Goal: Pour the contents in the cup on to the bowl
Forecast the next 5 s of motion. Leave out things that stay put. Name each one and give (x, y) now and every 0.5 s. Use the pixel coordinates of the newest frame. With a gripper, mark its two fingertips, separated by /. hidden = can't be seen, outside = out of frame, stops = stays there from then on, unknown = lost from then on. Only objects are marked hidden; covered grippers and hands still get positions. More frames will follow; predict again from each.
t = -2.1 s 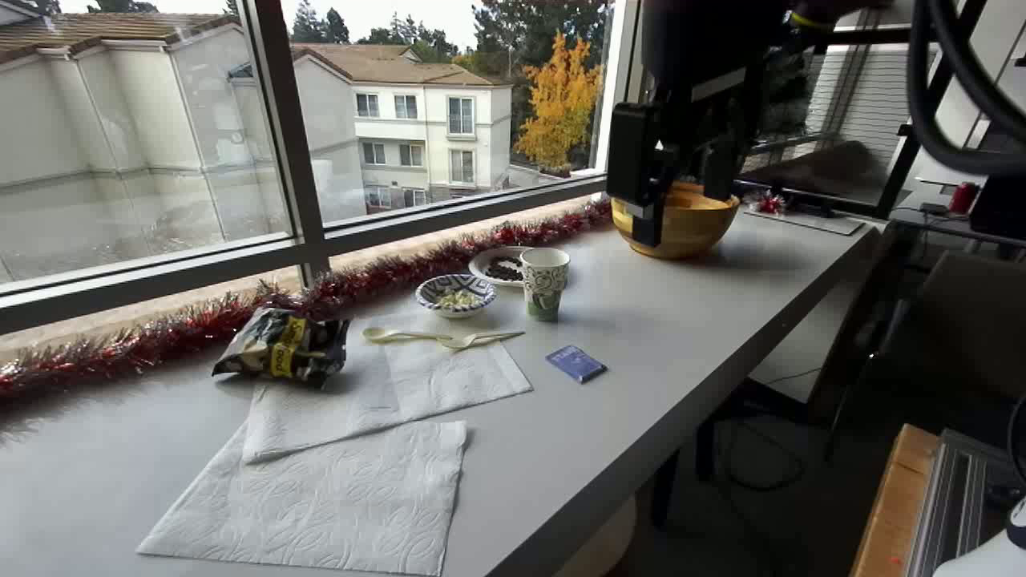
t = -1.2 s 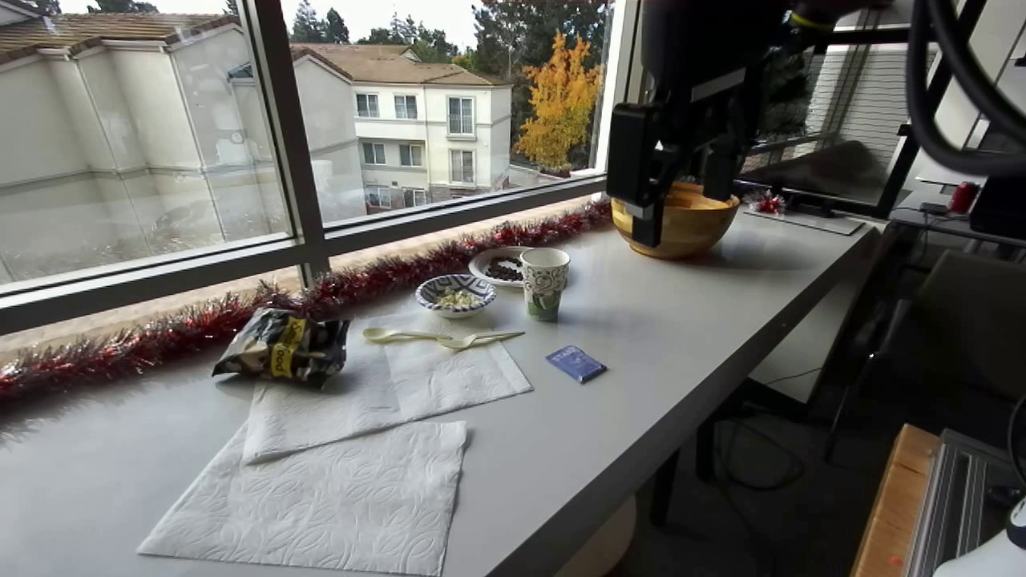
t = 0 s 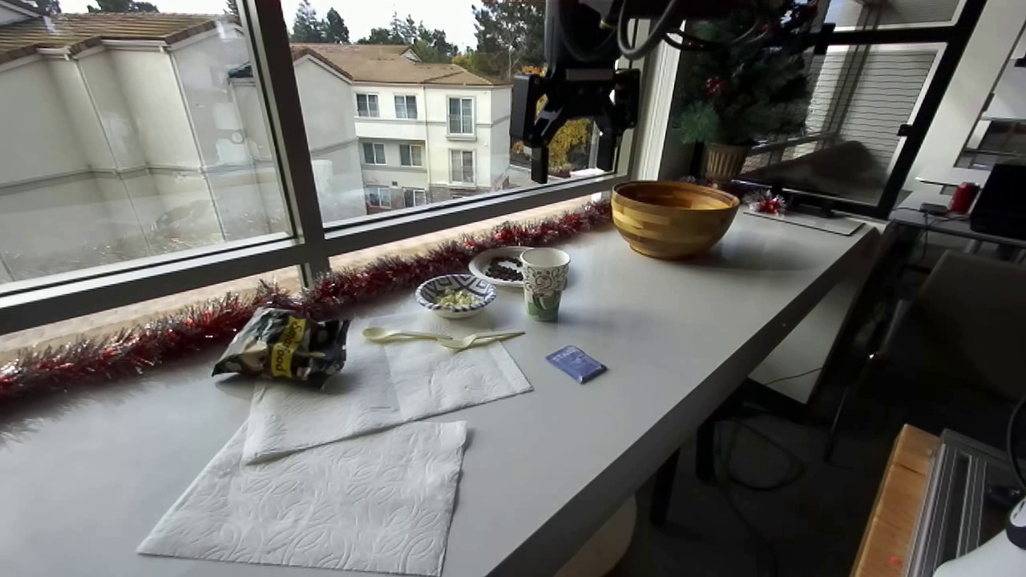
patterned paper cup: (545, 284) (545, 284) (545, 284) (545, 284) (545, 284) (548, 282) (552, 279) (560, 262) (555, 241) (523, 227) (491, 212)
gripper: (603, 169)/(544, 181) (555, 195)/(502, 203) (549, 220)/(501, 228) (542, 244)/(496, 253) (543, 261)/(499, 270) (533, 276)/(513, 281) (527, 278)/(526, 279) (550, 237)/(548, 238) (549, 241)/(547, 241) (512, 216)/(511, 216) (480, 192)/(479, 191)

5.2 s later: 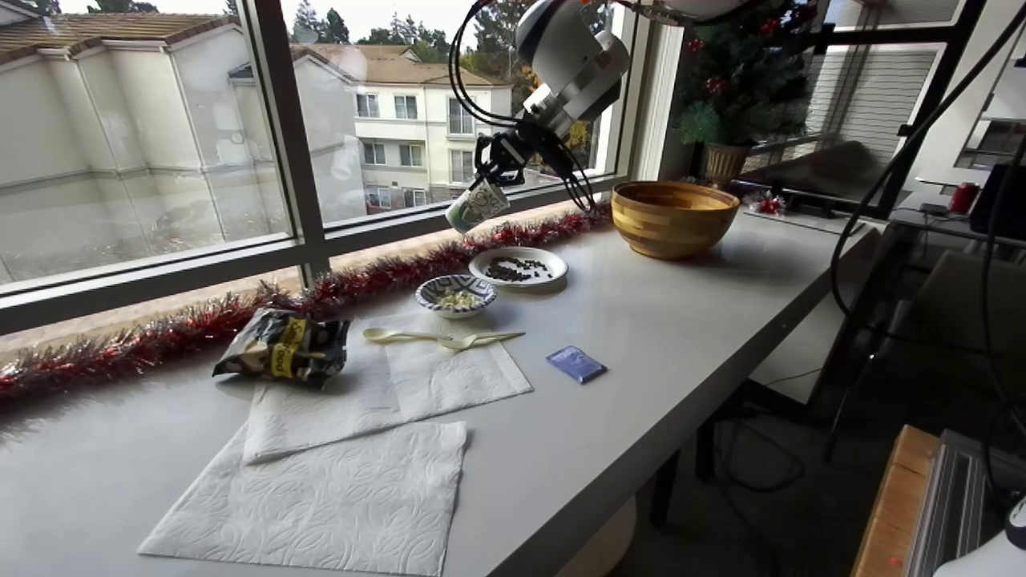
patterned paper cup: (478, 207) (471, 198) (469, 194) (469, 195) (472, 192) (476, 186) (478, 181) (476, 175) (469, 155) (449, 141) (473, 147)
gripper: (473, 191)/(472, 190) (471, 185)/(470, 184) (474, 176)/(474, 175) (475, 185)/(474, 183) (487, 179)/(487, 178) (488, 174)/(488, 173) (487, 170)/(488, 169) (487, 168)/(487, 167) (481, 141)/(481, 139) (453, 125)/(452, 123) (468, 130)/(467, 129)

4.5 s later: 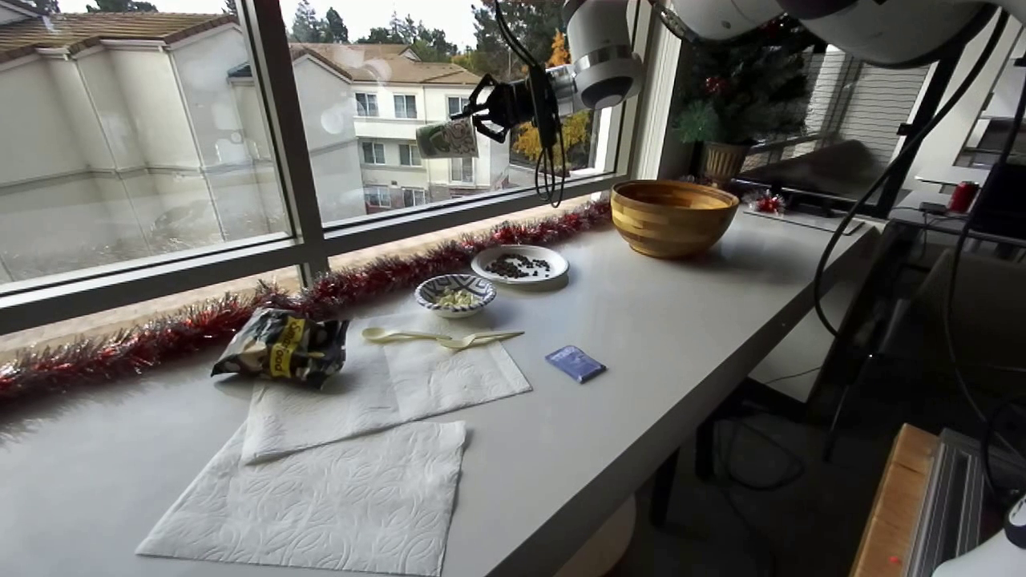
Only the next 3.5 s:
patterned paper cup: (447, 141) (471, 146) (505, 160) (518, 188) (523, 194) (572, 212) (620, 240) (625, 250)
gripper: (454, 124)/(454, 123) (465, 130)/(464, 129) (504, 142)/(503, 141) (511, 177)/(510, 176) (520, 178)/(519, 177) (564, 198)/(563, 198) (611, 231)/(609, 231) (623, 233)/(609, 234)

